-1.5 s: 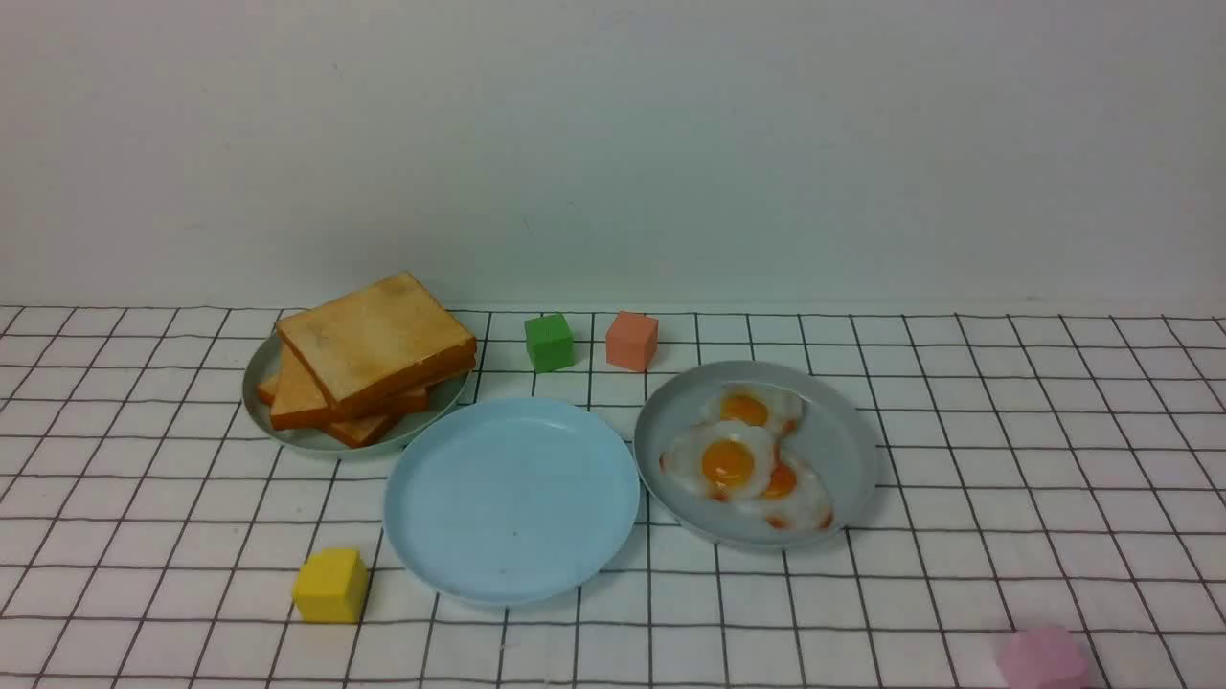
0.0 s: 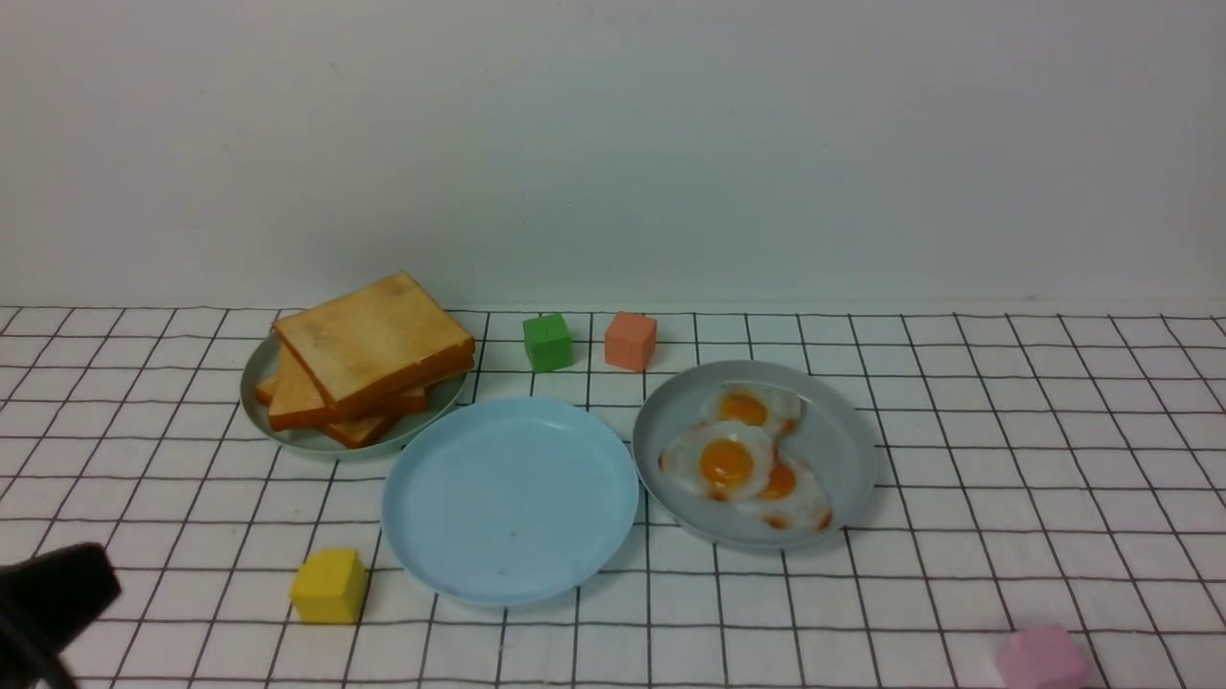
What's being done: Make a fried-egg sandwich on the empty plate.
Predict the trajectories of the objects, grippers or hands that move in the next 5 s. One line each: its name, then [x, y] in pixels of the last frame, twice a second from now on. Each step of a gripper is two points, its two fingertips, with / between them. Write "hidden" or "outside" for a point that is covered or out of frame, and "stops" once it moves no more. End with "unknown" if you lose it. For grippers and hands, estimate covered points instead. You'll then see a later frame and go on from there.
toast slice: [376, 341] [376, 342] [376, 343] [376, 344] [379, 350] [381, 348] [376, 352] [377, 352] [399, 334] [467, 422] [510, 499]
robot's left gripper: [72, 565]/[77, 563] [281, 601]/[284, 602] [359, 512]/[359, 512] [393, 348]/[393, 348] [373, 333]/[415, 365] [375, 324]/[422, 360] [385, 323]/[429, 362] [405, 362]/[428, 385] [389, 303]/[392, 305] [527, 496]/[529, 500] [538, 473]/[568, 519]

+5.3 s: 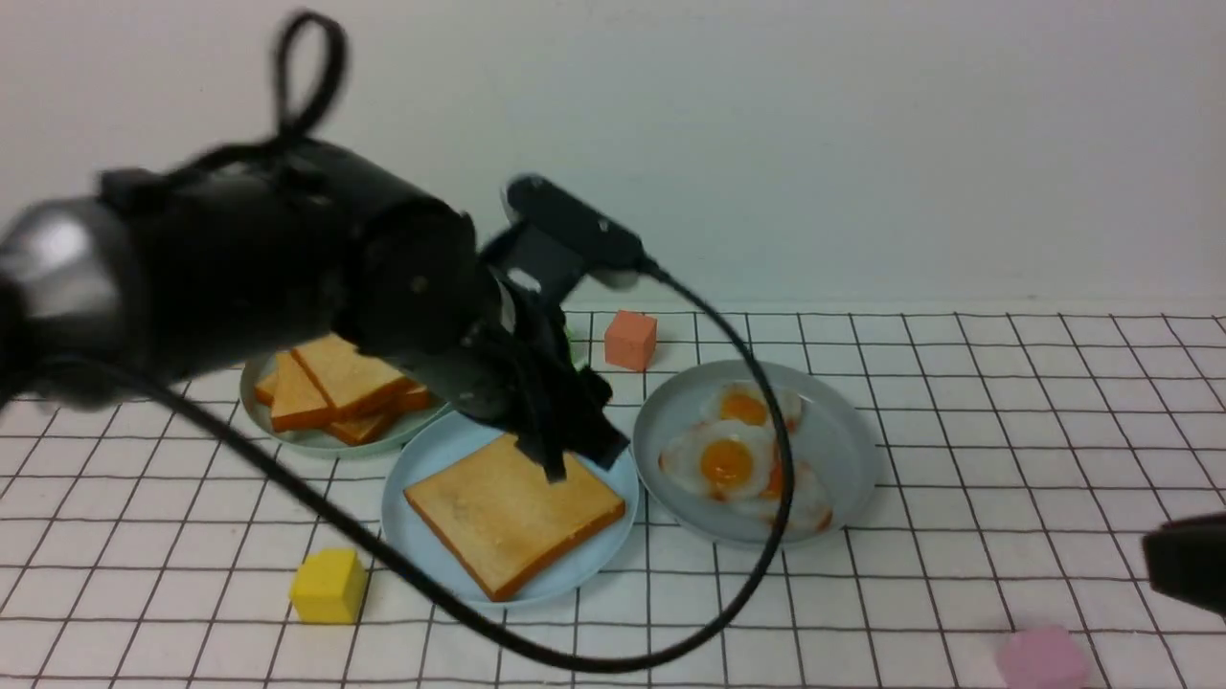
fried egg: [718, 461] [718, 461] [718, 461] [718, 461] [716, 461] [711, 461] [707, 461] [675, 431] [584, 420] [506, 487] [512, 505]
robot's left gripper: [532, 395]/[587, 439] [319, 485]/[319, 485] [175, 602]/[175, 602] [200, 559]/[200, 559] [201, 560]/[201, 560] [204, 573]/[204, 573] [204, 573]/[204, 573] [205, 578]/[206, 579] [201, 616]/[203, 618] [200, 624]/[204, 627] outside
robot's right gripper: [1163, 570]/[1178, 560] [914, 455]/[937, 450] [775, 436]/[816, 441] [747, 425]/[786, 433] [732, 434]/[770, 444] [728, 426]/[766, 437] [726, 429]/[759, 440] [737, 400]/[746, 403] [583, 377]/[591, 381] [537, 440]/[550, 448] [628, 419]/[669, 428]

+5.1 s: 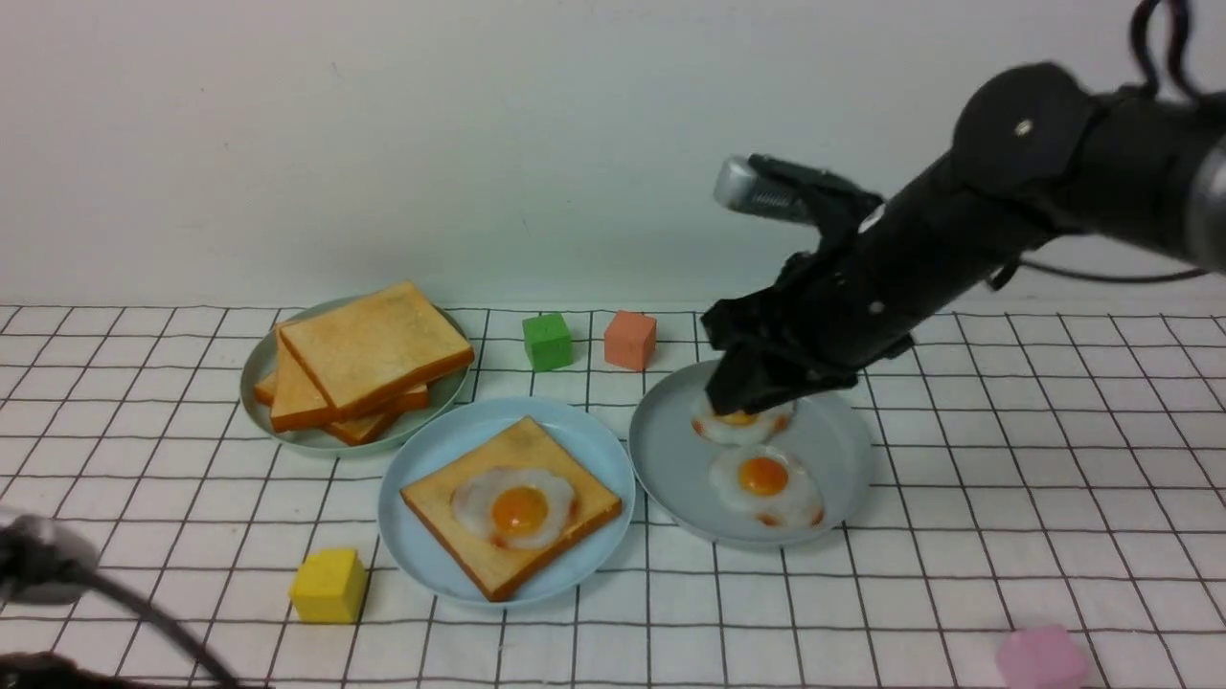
toast slice: [376, 350] [376, 350] [376, 350] [374, 348] [372, 344] [419, 317] [531, 454] [519, 463] [498, 473] [497, 478] [502, 484]
robot's left gripper: outside [363, 430]/[363, 430] [368, 355]/[382, 364] [355, 363]/[403, 403] [366, 374]/[383, 389] [432, 361]/[445, 372] [530, 494]/[540, 507] [520, 483]/[530, 495] [493, 496]/[503, 508] [495, 498]/[519, 524] [505, 428]/[541, 454]
robot's right gripper: [713, 404]/[740, 403] [1002, 455]/[1006, 453] [1098, 513]/[1103, 510] [1090, 521]/[1095, 518] [1068, 532]/[1076, 528] [1066, 542]/[1076, 537] [1059, 546]/[1071, 540] [1058, 548]/[1070, 541] [1056, 548]/[1071, 539] [1056, 547]/[1073, 538] [1069, 546]/[1088, 536]

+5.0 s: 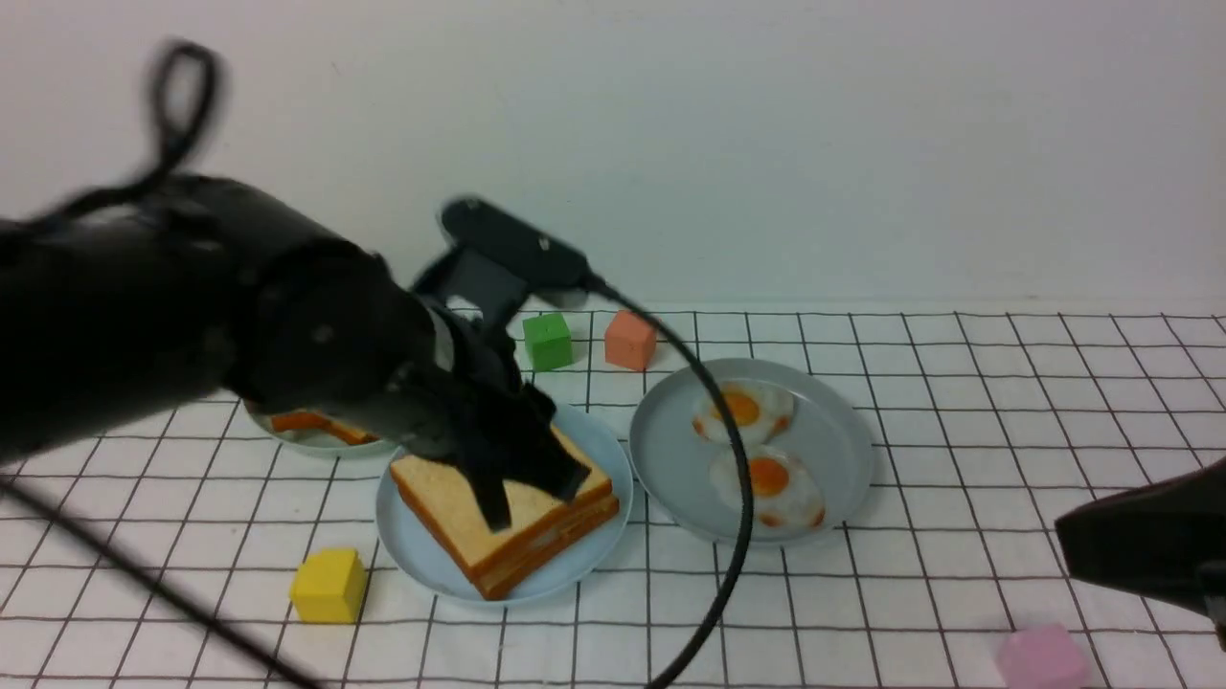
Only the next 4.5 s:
robot's left gripper: [505, 428]/[541, 454] [217, 533]/[217, 533] outside outside outside outside outside outside stops
robot's right gripper: [1069, 546]/[1088, 536] outside outside outside outside stops

